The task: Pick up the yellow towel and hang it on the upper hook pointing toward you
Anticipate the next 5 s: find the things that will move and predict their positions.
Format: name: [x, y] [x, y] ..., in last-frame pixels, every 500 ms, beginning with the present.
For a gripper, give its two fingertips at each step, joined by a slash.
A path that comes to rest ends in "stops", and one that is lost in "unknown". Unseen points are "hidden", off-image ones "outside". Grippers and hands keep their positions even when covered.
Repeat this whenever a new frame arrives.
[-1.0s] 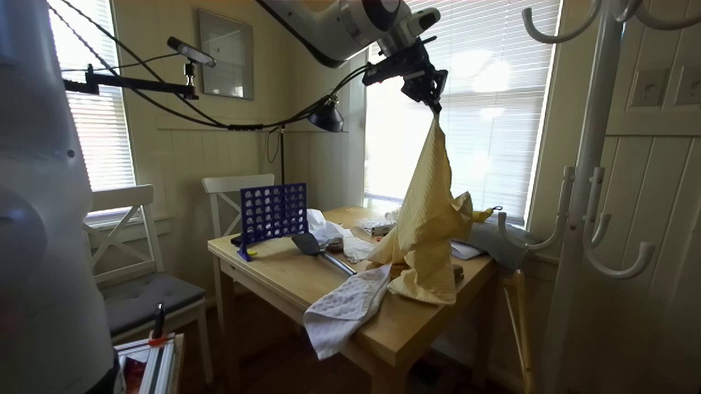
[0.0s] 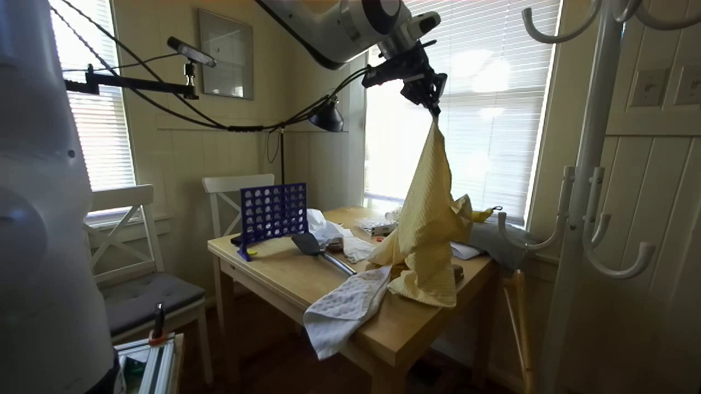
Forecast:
yellow striped towel: [427, 229] [462, 207] [505, 212] [512, 184] [567, 196] [620, 209] [636, 220] [652, 232] [649, 231] [633, 234] [616, 232]
wooden clothes hanger: [519, 332] [519, 332] [520, 332] [521, 331] [527, 327] [532, 324] [528, 325] [524, 327] [524, 323] [531, 317] [534, 313]
gripper: [438, 114]/[437, 114] [509, 60]/[508, 60] [525, 42]/[524, 42] outside outside outside outside outside outside outside outside

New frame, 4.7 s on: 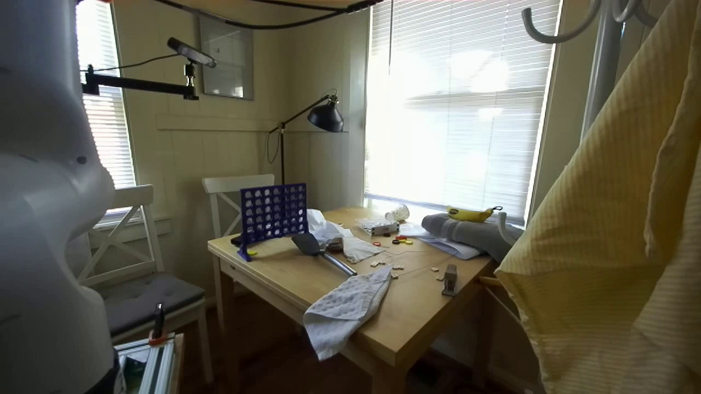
yellow striped towel: [627, 235] [610, 230] [594, 224] [561, 214] [572, 218] [578, 219] [570, 211] [582, 209] [579, 187] [563, 152] [554, 128]
white coat rack: [586, 188] [586, 188] [586, 188] [575, 188] [584, 188] [579, 188] [574, 188] [581, 188] [577, 188] [565, 187] [560, 186]
wooden clothes hanger: [535, 315] [534, 312] [533, 310] [546, 323] [538, 314] [533, 307] [540, 314] [535, 311] [525, 310] [516, 312] [511, 313]
gripper: outside outside outside outside [580, 3]/[580, 3] [562, 65]/[561, 65] [552, 80]/[551, 80] [565, 81]/[565, 81] [551, 93]/[550, 93] [489, 152]/[488, 152] [454, 180]/[453, 180]

